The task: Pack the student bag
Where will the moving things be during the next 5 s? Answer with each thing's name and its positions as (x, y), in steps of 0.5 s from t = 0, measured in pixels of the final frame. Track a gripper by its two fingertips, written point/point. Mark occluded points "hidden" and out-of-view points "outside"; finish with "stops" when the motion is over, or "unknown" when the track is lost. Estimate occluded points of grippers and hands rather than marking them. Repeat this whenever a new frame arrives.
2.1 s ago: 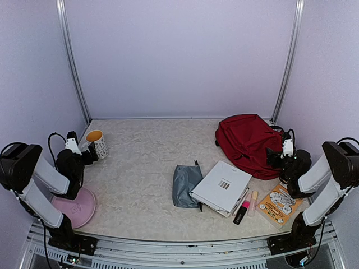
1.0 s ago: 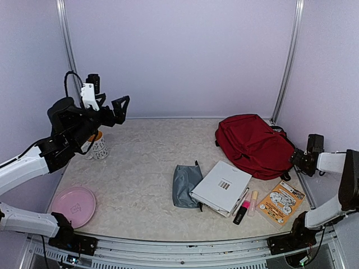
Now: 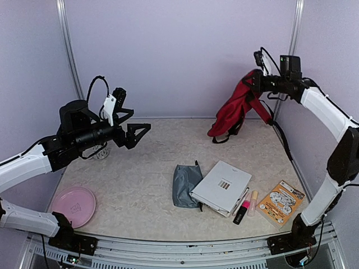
red backpack: (236, 106) (172, 141) (170, 160) (177, 164) (173, 162) (167, 160) (161, 158) (154, 157) (150, 133) (156, 134) (163, 139)
robot's left gripper: (134, 113)/(150, 127) (116, 95)/(130, 109) (125, 112)/(137, 126) (141, 127)/(150, 140) (157, 139)/(158, 140) (130, 133)/(130, 134) (127, 131)/(128, 131) (126, 130)/(126, 130) (111, 121)/(112, 122) (86, 107)/(101, 122) (137, 78)/(146, 102)
robot's right gripper: (243, 81)/(243, 81) (187, 100)/(187, 100) (191, 120)/(191, 120) (193, 123)/(193, 123) (193, 120)/(193, 120) (220, 115)/(223, 104) (223, 165)/(224, 154) (205, 169)/(208, 163) (199, 128)/(199, 128) (192, 95)/(192, 95) (183, 108)/(183, 108)

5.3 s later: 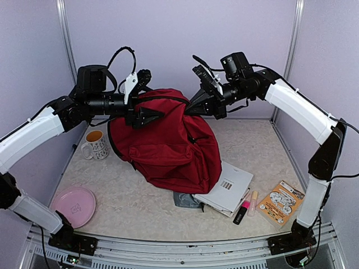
red backpack: (167, 141) (158, 142) (152, 139) (154, 138) (155, 139) (155, 140) (156, 141) (156, 141) (157, 141) (161, 142) (162, 139)
robot's left gripper: (158, 95)/(163, 114) (142, 100)/(143, 102) (135, 99)/(136, 101) (135, 98)/(136, 99) (138, 100)/(139, 101) (139, 101)/(140, 102) (141, 102)/(142, 103) (142, 103)/(143, 104) (143, 102)/(144, 104) (148, 103)/(149, 105) (149, 94)/(164, 108)
robot's right gripper: (184, 112)/(184, 112) (206, 120)/(207, 111) (195, 137)/(199, 126) (205, 125)/(212, 118) (184, 130)/(186, 128) (187, 132)/(189, 130) (187, 129)/(190, 126) (183, 133)/(184, 133) (184, 133)/(184, 133) (183, 117)/(183, 117) (176, 97)/(176, 97)

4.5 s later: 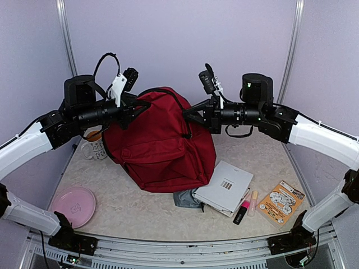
red backpack: (161, 142) (162, 138) (160, 133) (162, 133) (163, 133) (164, 136) (164, 142) (162, 148) (160, 147) (164, 147) (162, 153)
robot's left gripper: (149, 103)/(150, 105) (147, 92)/(163, 107) (103, 60)/(118, 69) (163, 137)/(181, 154) (169, 136)/(180, 145) (167, 144)/(168, 145) (159, 152)/(159, 153) (148, 122)/(161, 139) (162, 119)/(167, 123) (164, 119)/(165, 120) (159, 117)/(159, 118)
robot's right gripper: (183, 115)/(183, 115) (176, 96)/(176, 96) (175, 89)/(175, 89) (174, 88)/(174, 88) (174, 90)/(174, 90) (178, 84)/(178, 84) (172, 81)/(172, 81) (160, 95)/(160, 95) (158, 91)/(158, 91) (161, 80)/(161, 80) (155, 80)/(155, 80)

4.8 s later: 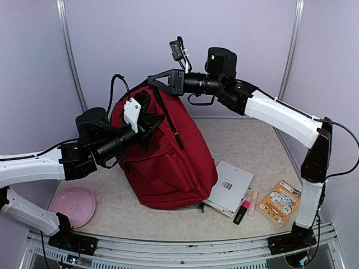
red backpack: (164, 149) (159, 157) (154, 166) (155, 168) (157, 170) (159, 171) (158, 170) (158, 171) (158, 171) stops
robot's left gripper: (164, 118)/(165, 118) (141, 101)/(142, 102) (148, 143)/(149, 146) (164, 148)/(169, 167) (175, 150)/(181, 175) (178, 147)/(184, 174) (182, 155)/(185, 161) (184, 160)/(185, 161) stops
robot's right gripper: (151, 79)/(151, 79) (173, 84)/(173, 84) (185, 152)/(185, 152) (185, 157)/(185, 157) (186, 159)/(186, 159) (187, 159)/(187, 159) (192, 159)/(192, 159) (197, 166)/(198, 165) (187, 167)/(189, 165) (190, 161)/(190, 161) (199, 157)/(199, 157)

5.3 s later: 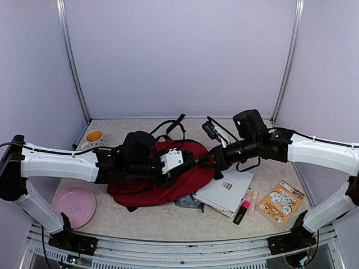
red backpack: (161, 175) (159, 179) (159, 180) (159, 182) (159, 182) (156, 190) (155, 191) (156, 191) (156, 192) (157, 192) (162, 192)
robot's left gripper: (185, 170)/(186, 171) (181, 182)/(181, 183) (170, 173)/(173, 183) (178, 180)/(178, 181) (172, 182)/(173, 182) (163, 189)/(168, 213) (166, 188)/(171, 205) (181, 211)/(187, 231) (184, 209)/(184, 210) (167, 217)/(167, 218) (157, 202)/(166, 230)
robot's right gripper: (201, 162)/(201, 162) (202, 171)/(202, 171) (196, 174)/(196, 174) (197, 175)/(197, 175) (199, 165)/(199, 165) (191, 214)/(191, 214) (189, 208)/(189, 208) (192, 198)/(192, 198) (197, 193)/(197, 193) (215, 169)/(215, 169) (203, 163)/(203, 163)

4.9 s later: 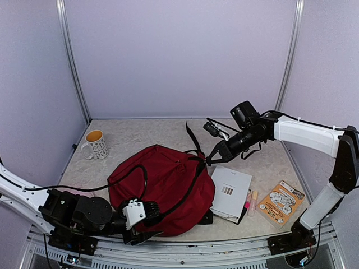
red backpack: (162, 191) (162, 195) (159, 199) (158, 200) (162, 200) (159, 198) (154, 193) (153, 189) (155, 190) (155, 191) (155, 194)
orange book: (280, 204) (280, 204) (280, 204) (280, 204) (280, 204) (280, 204) (280, 204) (280, 204) (280, 204) (271, 197) (269, 196)
robot's left gripper: (156, 207)/(163, 231) (175, 167)/(197, 191) (157, 164)/(174, 174) (160, 183)/(160, 183) (163, 193)/(164, 194) (148, 174)/(149, 175) (132, 133)/(133, 134) (139, 124)/(140, 125) (147, 130)/(147, 131) (147, 133)/(148, 134) (147, 138)/(147, 139)
robot's right gripper: (207, 162)/(207, 162) (185, 168)/(185, 168) (183, 177)/(183, 177) (184, 177)/(184, 177) (203, 158)/(203, 158) (182, 146)/(182, 146) (219, 137)/(233, 136) (286, 167)/(302, 178) (288, 185)/(300, 201) (252, 162)/(264, 172) (272, 173)/(289, 183)

